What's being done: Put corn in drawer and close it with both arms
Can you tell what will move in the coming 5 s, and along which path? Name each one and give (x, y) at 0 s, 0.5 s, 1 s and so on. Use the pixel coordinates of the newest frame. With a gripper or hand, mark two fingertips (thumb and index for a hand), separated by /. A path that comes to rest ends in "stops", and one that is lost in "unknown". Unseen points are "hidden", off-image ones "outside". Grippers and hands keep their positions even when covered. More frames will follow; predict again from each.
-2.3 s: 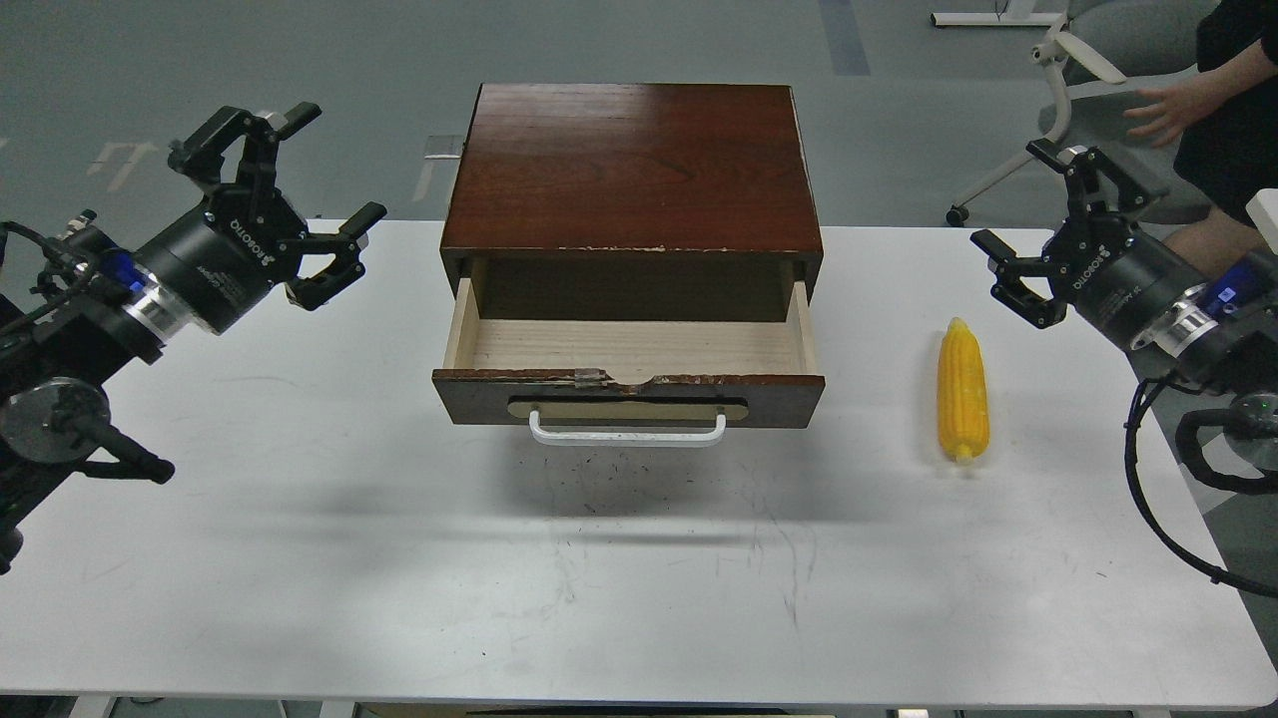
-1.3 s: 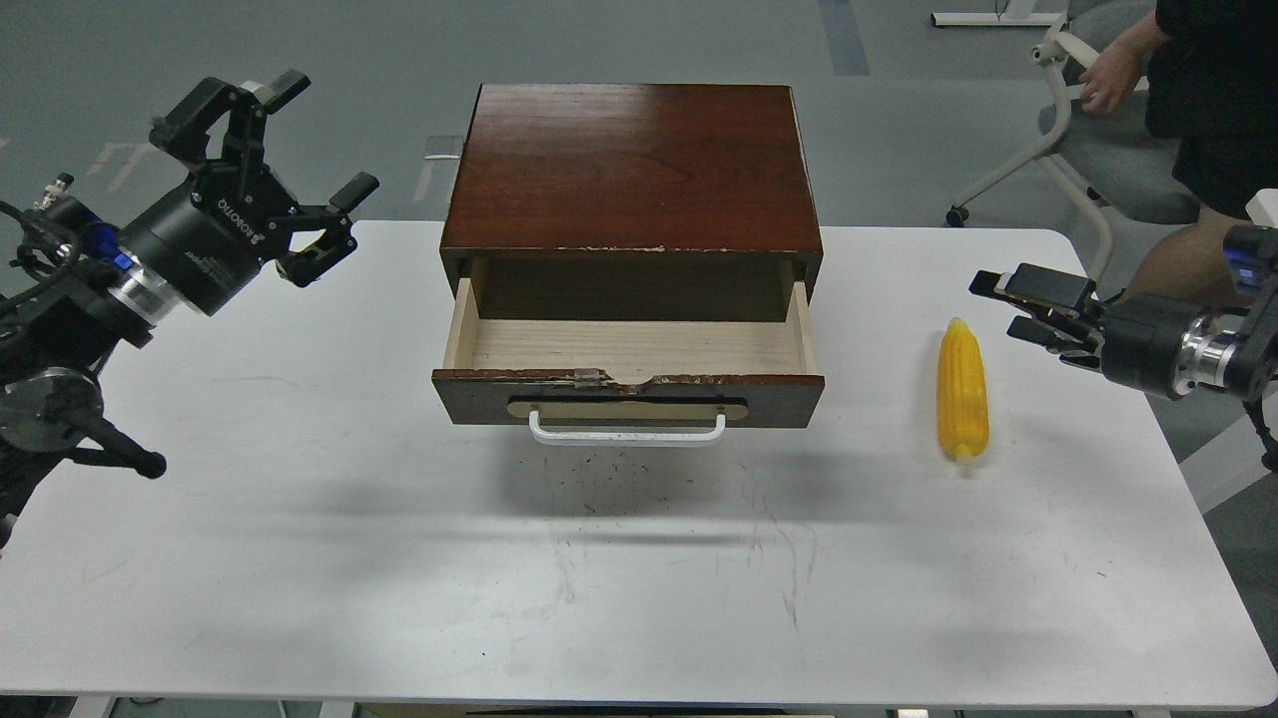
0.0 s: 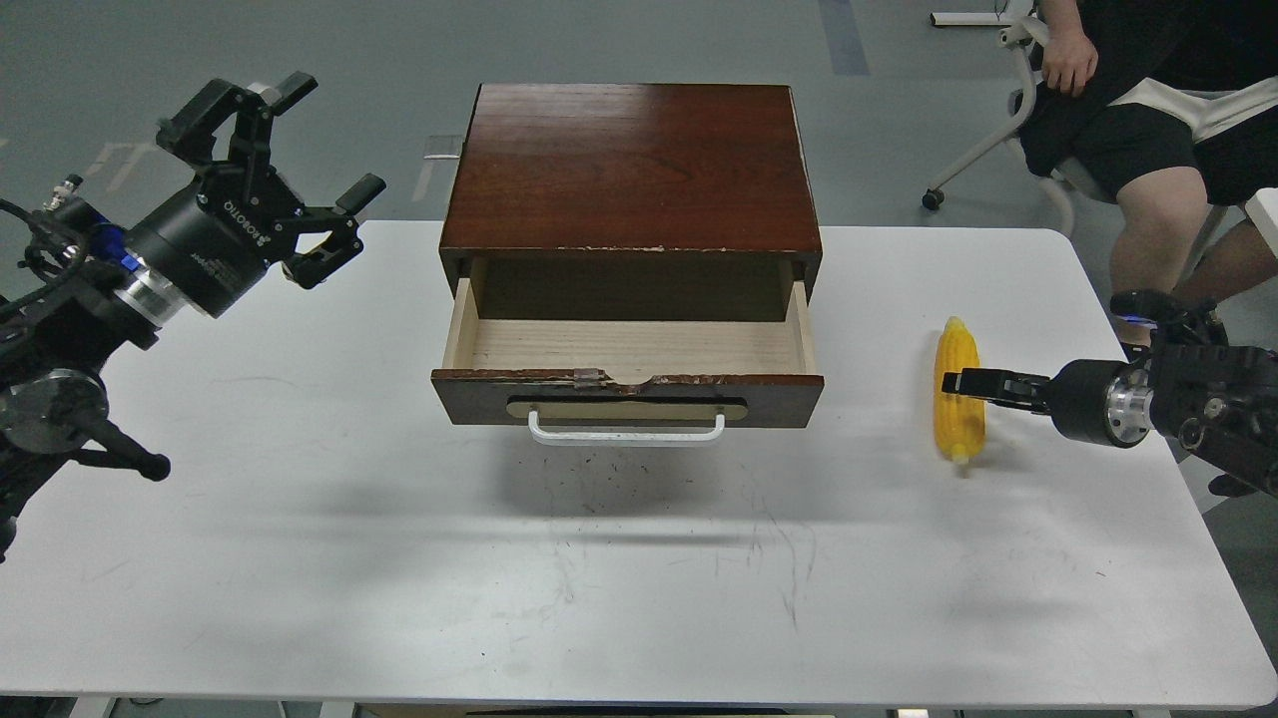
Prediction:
yellow corn cob: (961, 391) (947, 355) (928, 307) (824, 249) (727, 289) (630, 329) (636, 338) (640, 352) stops
human hand on the left: (1092, 62)/(1078, 92) (1080, 56)/(1064, 85) (1069, 54)/(1051, 82) outside outside outside outside outside (1156, 82)/(1130, 104) stops
robot's left gripper: (295, 69)/(366, 163) (289, 68)/(361, 162) (284, 66)/(356, 160) (271, 60)/(344, 155) (259, 57)/(332, 153) (252, 56)/(325, 153) (230, 43)/(308, 141) outside/(329, 101) (500, 175)/(505, 209) (589, 402)/(589, 402) (598, 477)/(598, 477)
robot's right gripper: (946, 384)/(988, 395) (952, 405)/(968, 409) (938, 340)/(945, 341) (791, 211)/(798, 206) (668, 303)/(671, 293) (664, 366)/(675, 313) (635, 347)/(667, 266) (746, 123)/(806, 133) (1016, 111)/(1009, 189) (1080, 211)/(1061, 286) (1084, 223)/(1066, 296)

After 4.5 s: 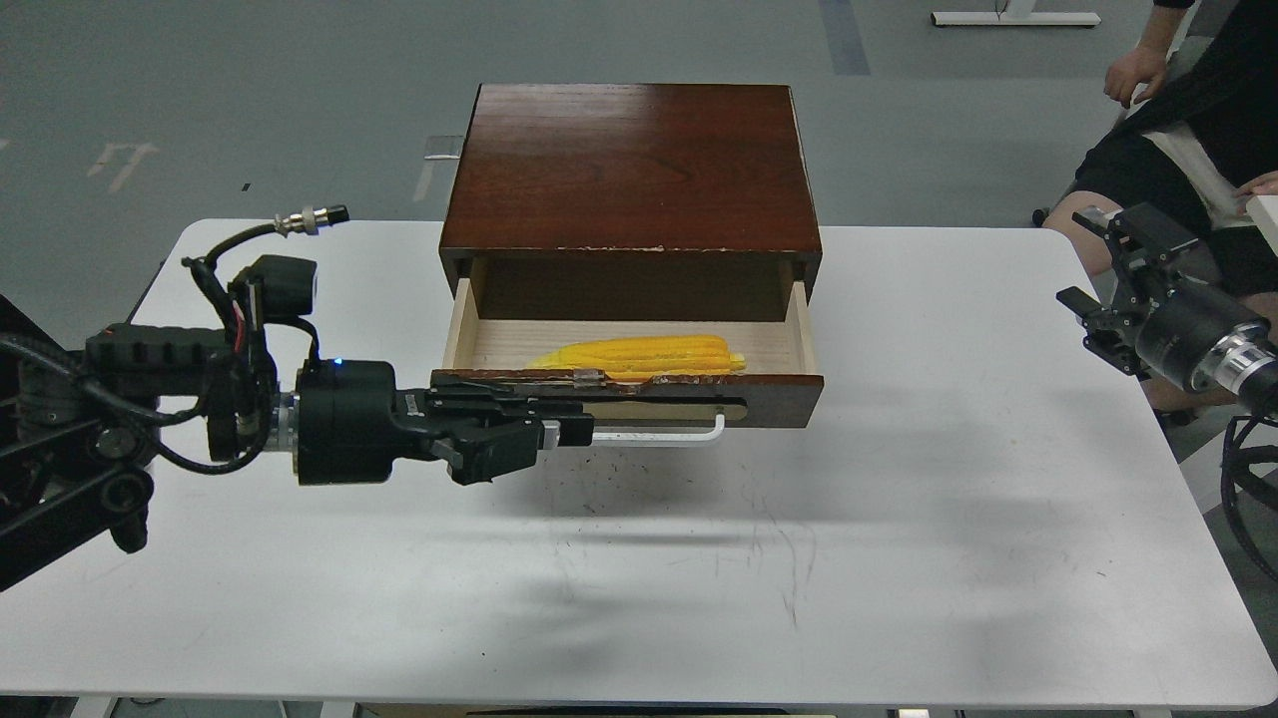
yellow corn cob: (637, 359) (637, 359) (637, 359) (637, 359) (637, 359) (635, 353) (635, 341) (634, 337) (633, 324) (635, 305) hidden
wooden drawer with white handle: (627, 359) (627, 359) (627, 359) (627, 359) (627, 359) (625, 355) (625, 343) (625, 340) (625, 329) (627, 311) (628, 299)
human hand on the left: (1158, 82)/(1130, 104) (1158, 82)/(1130, 104) (1158, 82)/(1130, 104) (1161, 88)/(1133, 109) (1150, 85)/(1128, 104) (1144, 25)/(1122, 41) (1134, 18)/(1118, 32) (1150, 18)/(1133, 35) (1158, 18)/(1140, 37) (1154, 18)/(1132, 39) (1150, 19)/(1128, 41)
human hand on the right: (1254, 182)/(1238, 191) (1252, 182)/(1234, 191) (1253, 182)/(1237, 191) (1250, 166)/(1247, 182) (1261, 175)/(1257, 189) (1258, 184)/(1264, 197) (1260, 180)/(1266, 195) outside outside outside outside
robot's left gripper: (590, 416)/(590, 416) (595, 477)/(595, 477) (578, 459)/(578, 459) (578, 452)/(578, 452) (588, 450)/(588, 450) (576, 441)/(576, 441) (576, 421)/(576, 421) (571, 420)/(571, 420) (562, 399)/(562, 399) (563, 375)/(563, 375) (558, 340)/(558, 340)
robot's right gripper: (1082, 214)/(1064, 289) (1084, 222)/(1066, 296) (1083, 227)/(1065, 300) (1084, 227)/(1066, 300) (1090, 229)/(1073, 303) (1090, 235)/(1073, 308) (1094, 237)/(1077, 310) (1094, 245)/(1077, 317) (1096, 248)/(1079, 320) (1100, 250)/(1083, 323) (1105, 253)/(1089, 325)

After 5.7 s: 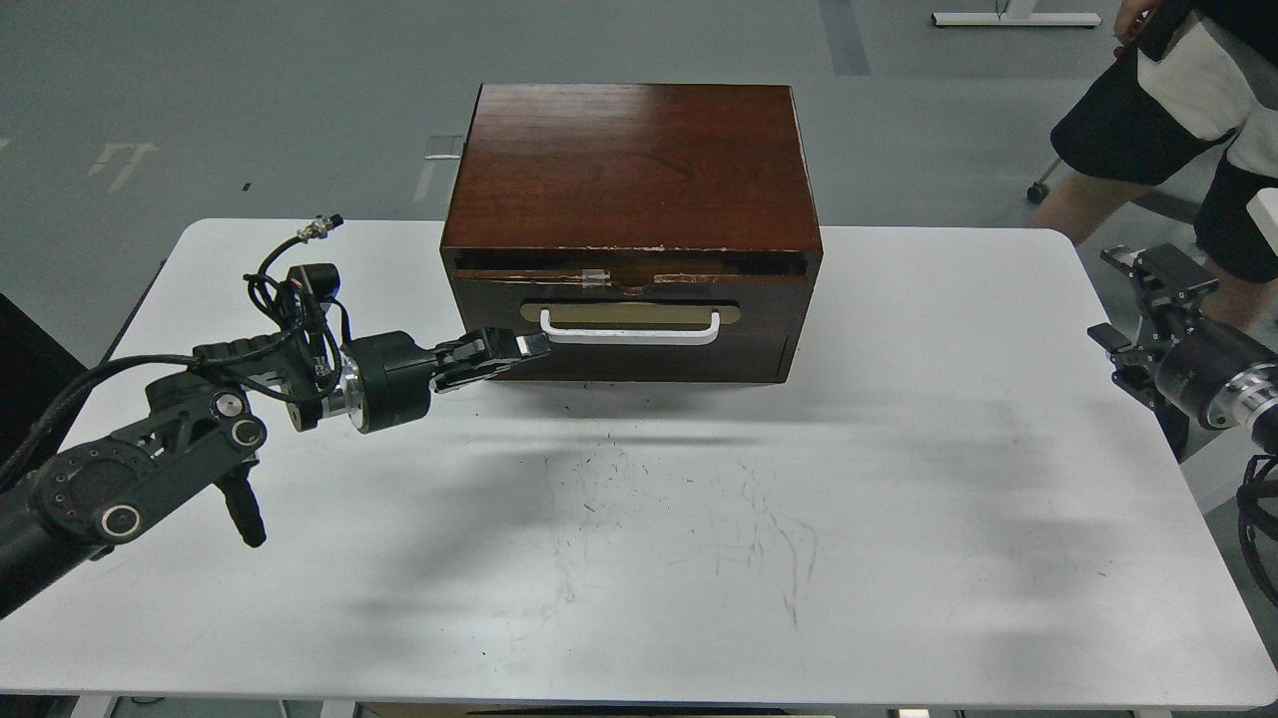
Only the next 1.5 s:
human hand on the left: (1146, 20)/(1124, 42) (1146, 23)/(1124, 45) (1136, 28)/(1114, 52) (1092, 26)/(1074, 50)
robot's left gripper: (548, 333)/(548, 333) (552, 317)/(552, 317) (558, 316)/(558, 316) (510, 256)/(494, 300)

